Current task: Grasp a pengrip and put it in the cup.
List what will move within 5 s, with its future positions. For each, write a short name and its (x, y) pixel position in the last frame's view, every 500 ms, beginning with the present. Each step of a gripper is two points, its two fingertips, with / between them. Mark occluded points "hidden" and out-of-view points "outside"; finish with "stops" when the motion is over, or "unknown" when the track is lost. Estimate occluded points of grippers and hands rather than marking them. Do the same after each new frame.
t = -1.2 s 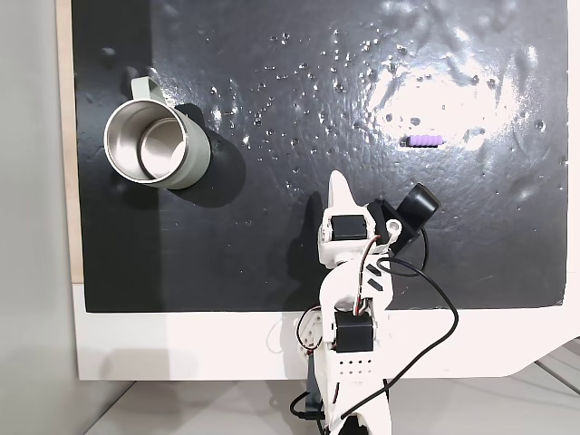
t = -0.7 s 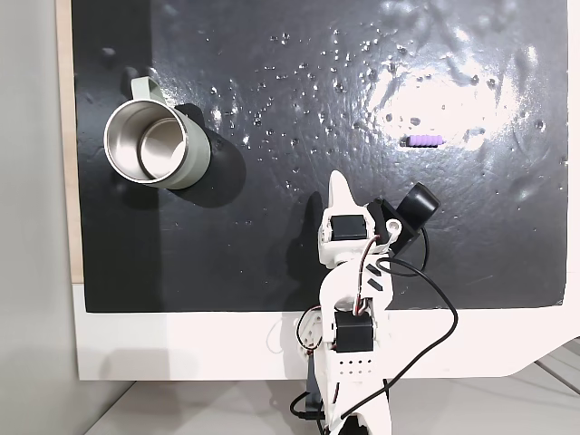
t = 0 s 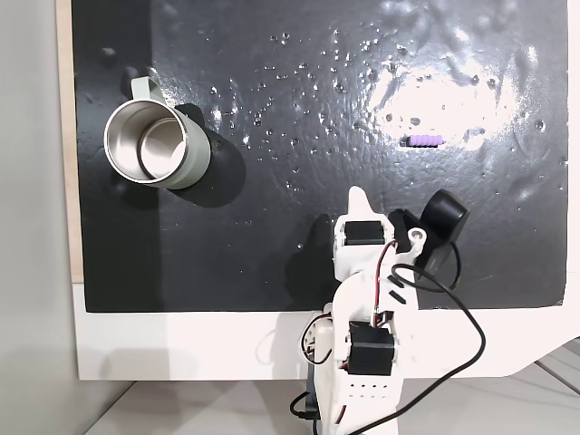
purple pen grip: (425, 140) (425, 140) (425, 140) (425, 140) (425, 140) (425, 140) (424, 138) (411, 138) (399, 138) hidden hidden
gripper: (364, 188)/(364, 188) (409, 170)/(413, 155) (432, 161)/(439, 134) (444, 157)/(449, 132) (444, 151)/(448, 127) (438, 149)/(441, 127) (434, 143)/(434, 141) (430, 134)/(430, 133) (395, 132)/(395, 130) (233, 116)/(232, 115) (143, 143)/(142, 142)

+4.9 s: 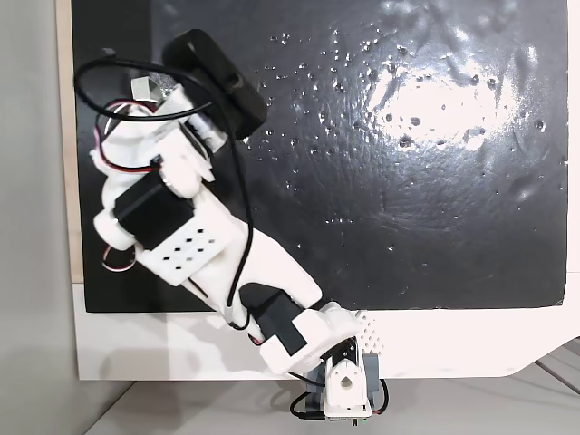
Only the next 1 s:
gripper: (153, 137)/(152, 136) (137, 147)/(130, 142) (136, 146)/(98, 119)

